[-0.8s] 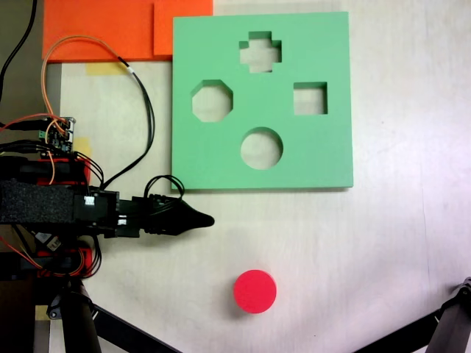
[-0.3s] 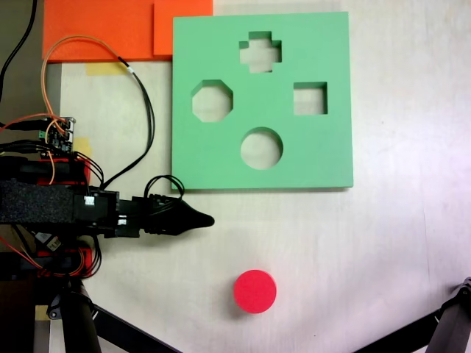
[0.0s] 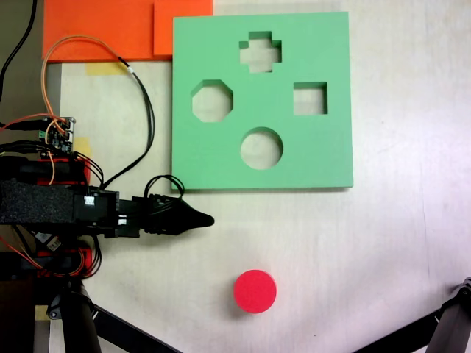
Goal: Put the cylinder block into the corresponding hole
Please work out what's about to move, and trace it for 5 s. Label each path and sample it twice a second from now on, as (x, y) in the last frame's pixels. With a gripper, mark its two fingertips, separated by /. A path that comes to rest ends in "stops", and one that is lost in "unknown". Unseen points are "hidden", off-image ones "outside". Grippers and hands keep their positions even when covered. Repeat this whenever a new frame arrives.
red cylinder block: (255, 291) (255, 291) (255, 291) (255, 291) (256, 290) (259, 286) (263, 282) (263, 234) (262, 156) (260, 140) (268, 137)
gripper: (216, 216)/(196, 213) (219, 227)/(217, 198) (206, 265)/(211, 210) (219, 302)/(236, 240) (253, 318)/(270, 258) (263, 322)/(279, 270) (271, 309)/(282, 272) (272, 285)/(281, 245) (274, 179)/(263, 141) (278, 156)/(261, 124) (281, 154)/(263, 124)

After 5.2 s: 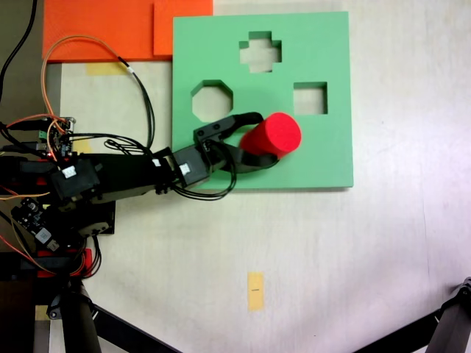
red cylinder block: (271, 136) (273, 135) (270, 140) (271, 142) (272, 143) (267, 142) (259, 143) stops
gripper: (283, 149)/(267, 123) (285, 144)/(271, 120) (279, 164)/(255, 126) (312, 164)/(286, 122) (306, 163)/(286, 130) (290, 158)/(270, 127) (280, 157)/(264, 125) (279, 153)/(261, 124) (274, 175)/(243, 129) (244, 184)/(229, 153) (224, 214)/(208, 214)

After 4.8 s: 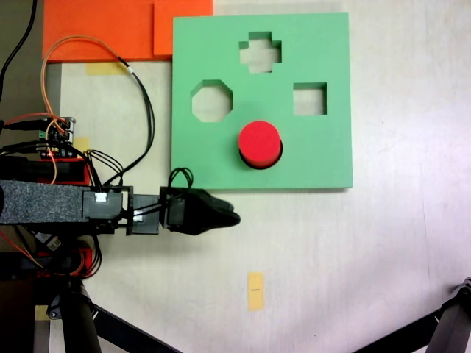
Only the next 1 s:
gripper: (243, 214)/(234, 208) (217, 204)/(197, 207) (217, 208)/(197, 210)

